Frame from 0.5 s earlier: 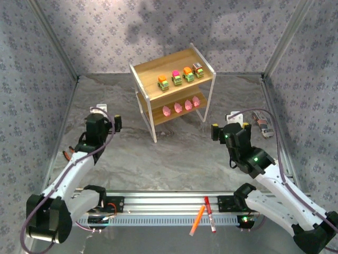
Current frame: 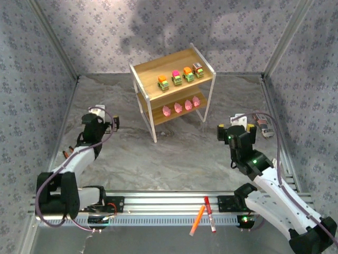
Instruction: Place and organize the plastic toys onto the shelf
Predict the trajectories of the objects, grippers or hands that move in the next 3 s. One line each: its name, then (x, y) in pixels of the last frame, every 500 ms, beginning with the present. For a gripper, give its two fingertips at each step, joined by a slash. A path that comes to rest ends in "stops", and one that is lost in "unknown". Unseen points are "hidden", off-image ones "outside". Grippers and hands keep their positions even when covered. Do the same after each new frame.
robot's left gripper: (96, 117)/(114, 117) (97, 121)/(114, 121) (101, 123)/(118, 123) stops
robot's right gripper: (224, 125)/(246, 126) (230, 124)/(251, 127) (229, 122)/(249, 124) (227, 120)/(247, 120) (228, 119)/(247, 120) (224, 123)/(242, 123) (224, 122)/(242, 122)

